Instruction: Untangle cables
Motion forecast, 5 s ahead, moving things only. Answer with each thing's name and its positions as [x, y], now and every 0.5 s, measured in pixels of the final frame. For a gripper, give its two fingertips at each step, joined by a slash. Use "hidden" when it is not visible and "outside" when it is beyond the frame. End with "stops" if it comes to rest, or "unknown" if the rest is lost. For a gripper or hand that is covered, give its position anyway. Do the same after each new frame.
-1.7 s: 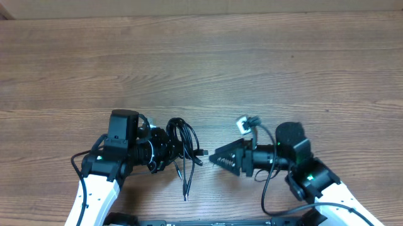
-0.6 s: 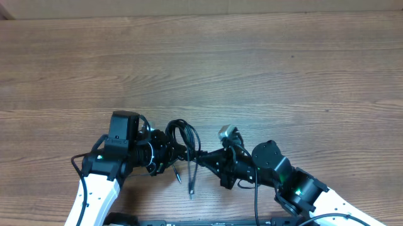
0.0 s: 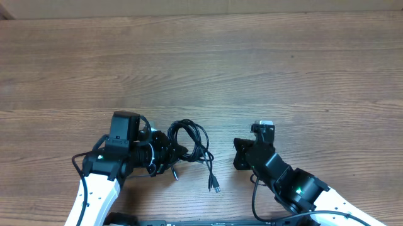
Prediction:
tangled black cable bundle: [191, 146] [188, 146] [186, 146] [189, 142] [195, 135] [201, 136] [206, 138] [205, 145] [213, 160] [216, 161] [209, 133]
robot's left gripper: [184, 153]/[185, 150] [175, 152]/[176, 151] [177, 148]/[178, 148] [179, 146]/[180, 146] [187, 135]/[188, 135] [184, 138]/[185, 137] [200, 138]/[201, 138] [184, 141]/[185, 141] [208, 152]/[209, 153] [217, 149]/[218, 150] [198, 114]/[200, 115]
robot's right gripper: [237, 141]/[237, 141] [224, 147]/[230, 145] [208, 172]/[215, 167] [197, 178]/[200, 175] [206, 176]/[208, 176] [201, 174]/[201, 174] [199, 175]/[199, 175] [203, 182]/[219, 176] [226, 167]/[246, 157] [244, 153]/[262, 146] [242, 148]/[255, 142]

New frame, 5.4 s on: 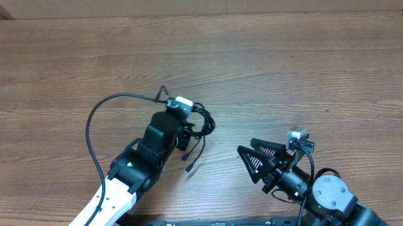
tangled black cable bundle: [199, 126] [208, 144] [214, 156] [214, 158] [206, 153] [204, 151] [207, 157] [207, 156] [209, 157] [210, 157] [211, 149]
robot's left gripper: [180, 114]/[182, 114] [201, 119]/[202, 120] [211, 138]/[212, 139] [212, 140]/[213, 141] [191, 139]/[192, 139] [196, 140]/[197, 141] [199, 144]/[200, 145] [198, 144]/[199, 145] [199, 144]/[199, 145] [202, 146]/[203, 147] [207, 141]/[208, 141]
robot's right gripper: [241, 147]/[251, 141] [233, 147]/[248, 141] [230, 147]/[240, 140] [222, 143]/[222, 142] [238, 125]/[238, 125] [238, 134]/[247, 128] [228, 143]/[234, 139] [224, 149]/[230, 143] [222, 139]/[228, 135] [221, 138]/[223, 136] [238, 118]/[238, 118]

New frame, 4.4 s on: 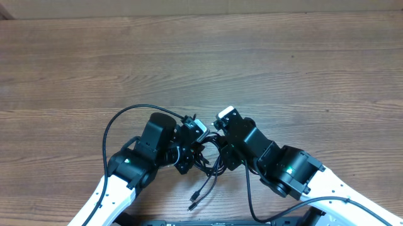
tangled black cable bundle: [210, 158] [211, 150] [212, 143] [213, 142] [213, 146] stops
robot's left gripper: [202, 146]/[202, 147] [206, 143]/[207, 144] [203, 135]/[204, 136] [189, 146]/[190, 147] [195, 146]/[196, 147] [198, 145]/[198, 146] stops
robot's right gripper: [220, 138]/[225, 135] [236, 123]/[236, 123] [240, 107]/[241, 107] [272, 93]/[274, 93] [244, 127]/[252, 125] [224, 134]/[232, 132] [231, 129]/[239, 128] [230, 126]/[238, 126] [233, 126]/[233, 126] [297, 94]/[297, 94] [279, 107]/[283, 108]

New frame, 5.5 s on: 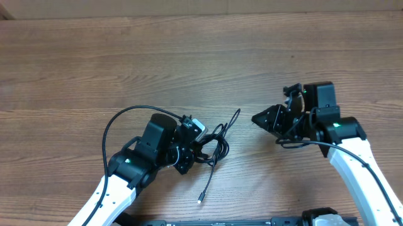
tangled black cable bundle: [215, 146] [215, 145] [224, 147] [226, 148] [218, 146] [216, 145] [223, 147] [225, 146] [216, 141] [219, 143] [224, 148]
robot's left gripper: [199, 147]/[200, 147] [200, 146]/[201, 147] [208, 143]/[209, 144] [221, 157]/[222, 158] [203, 154]/[204, 154] [203, 148]/[204, 149] [213, 148]/[213, 148] [213, 148]/[213, 148] [198, 142]/[199, 143] [207, 145]/[208, 146] [213, 151]/[214, 151]
robot's right gripper: [254, 120]/[259, 123] [236, 119]/[240, 122] [232, 124]/[233, 125] [242, 116]/[242, 116] [261, 120]/[269, 124] [248, 130]/[256, 131] [231, 130]/[238, 126] [231, 125]/[238, 123] [229, 126]/[237, 123] [223, 128]/[231, 123] [224, 124]/[231, 121]

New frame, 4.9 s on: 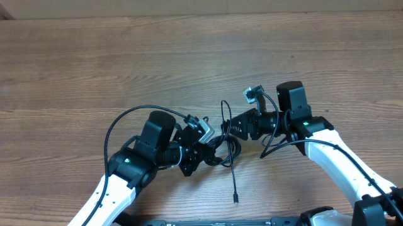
tangled black cable bundle: [224, 149] [222, 144] [222, 139] [215, 137] [215, 142] [218, 148] [220, 151] [223, 154] [203, 127] [201, 104] [195, 134]
robot's left gripper: [213, 151]/[214, 151] [219, 157]/[219, 158] [211, 153]/[212, 154] [202, 144]/[203, 145] [204, 149]/[204, 149] [205, 153]/[205, 153] [208, 156]/[209, 157] [211, 161]/[211, 161] [192, 129]/[193, 129] [185, 112]/[186, 113] [186, 137]/[186, 137]
robot's right gripper: [223, 125]/[230, 121] [230, 117]/[239, 115] [244, 117]/[259, 119] [243, 122]/[260, 125] [230, 128]/[244, 131] [226, 114]/[234, 119] [225, 118]/[231, 124] [227, 111]/[229, 113] [240, 129]/[251, 138] [246, 129]/[266, 144] [246, 127]/[267, 142]

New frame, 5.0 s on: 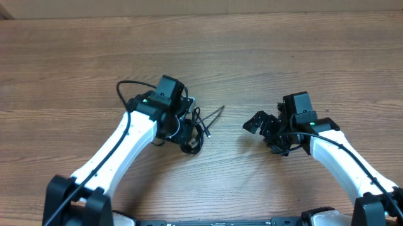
tangled black cable bundle: [195, 134] [192, 135] [191, 135] [191, 135] [191, 135] [191, 135] [191, 135] [193, 135] [193, 136] [196, 118] [200, 124]
robot's left gripper: [186, 137]/[186, 137] [172, 138]/[200, 141] [172, 139]/[201, 140] [184, 146]/[211, 146] [171, 149]/[183, 149] [177, 135]/[192, 141] [182, 147]/[189, 153] [189, 142]/[198, 150] [198, 152]/[198, 153] [199, 130]/[199, 130] [197, 114]/[199, 113]

